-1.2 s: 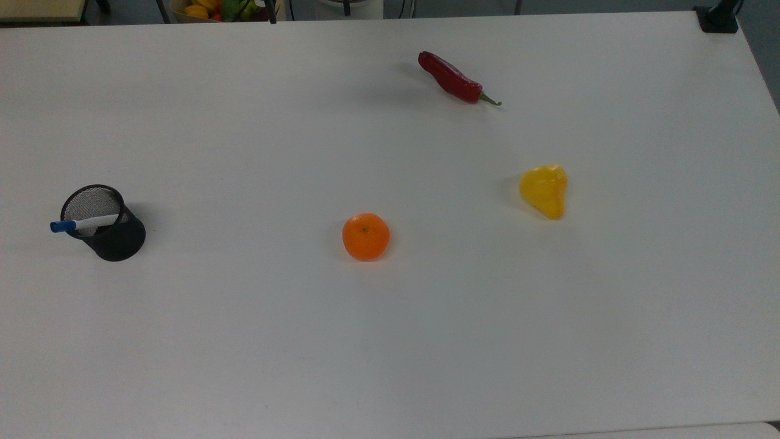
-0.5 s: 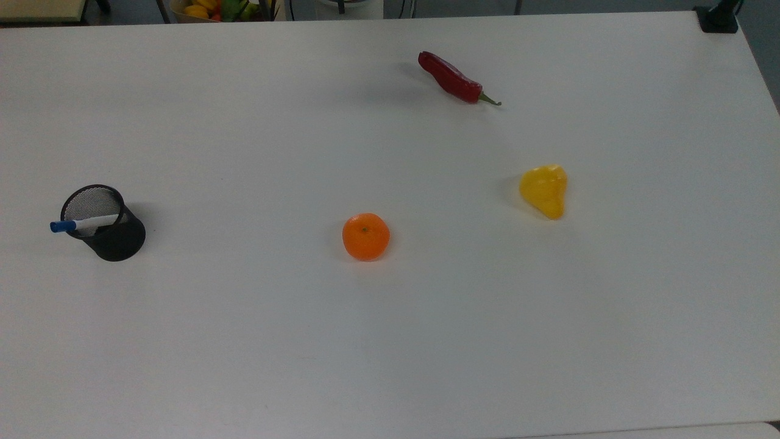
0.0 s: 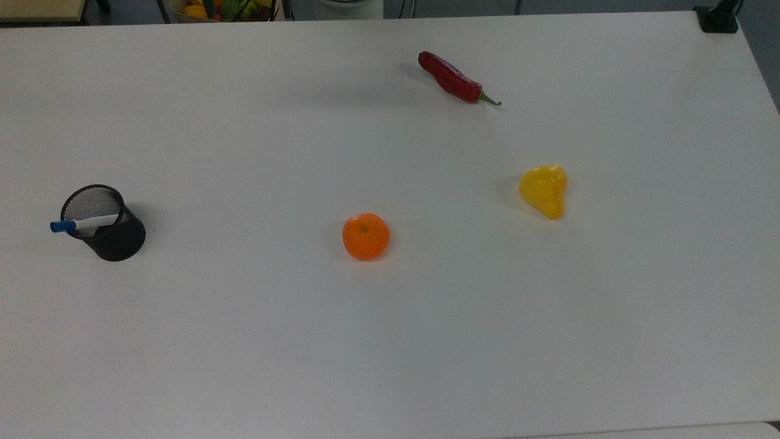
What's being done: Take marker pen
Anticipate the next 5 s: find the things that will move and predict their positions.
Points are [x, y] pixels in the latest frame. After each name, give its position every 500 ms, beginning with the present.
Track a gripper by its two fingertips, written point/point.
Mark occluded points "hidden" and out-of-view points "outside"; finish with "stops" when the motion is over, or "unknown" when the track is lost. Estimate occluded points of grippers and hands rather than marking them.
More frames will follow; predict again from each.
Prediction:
white marker pen with blue cap: [89, 222] [89, 222] [89, 222] [89, 222] [89, 222] [89, 222] [89, 222] [89, 222] [84, 218] [68, 208] [45, 197]
black mesh pen holder: [104, 223] [104, 223] [104, 223] [104, 223] [104, 223] [104, 223] [104, 223] [104, 223] [98, 215] stops
gripper: [216, 16]/[286, 16] [141, 36]/[214, 45] [69, 60]/[137, 78] [37, 108]/[83, 125] [23, 156]/[65, 175] [28, 183]/[67, 203] [29, 193]/[65, 213] [28, 202]/[64, 222] [38, 217]/[60, 229] [44, 222]/[55, 228] [0, 199]/[12, 206]

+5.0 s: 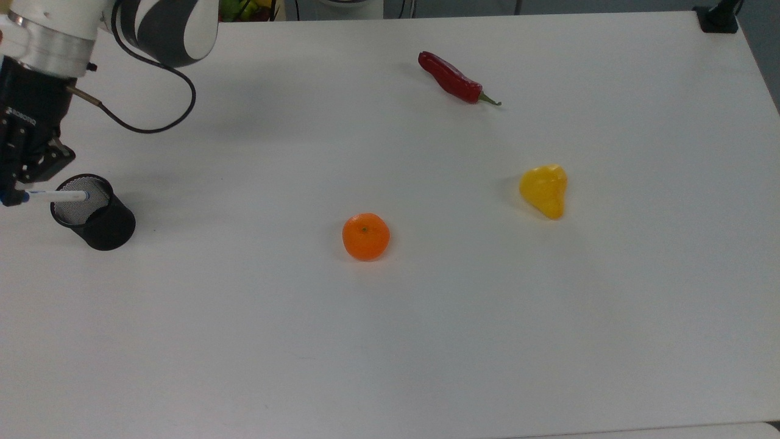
white marker pen with blue cap: [44, 196] [34, 153] [138, 106] [272, 84] [373, 89] [404, 115] [419, 141] [418, 158] [410, 158] [417, 157] [424, 157]
gripper: outside/[9, 204] outside [70, 112]/[83, 116] [263, 103]/[276, 104] [366, 123]/[378, 122] [409, 154]/[420, 152] [412, 168]/[430, 165] [387, 164]/[442, 157] [325, 89]/[386, 86] outside [263, 6]/[332, 7]

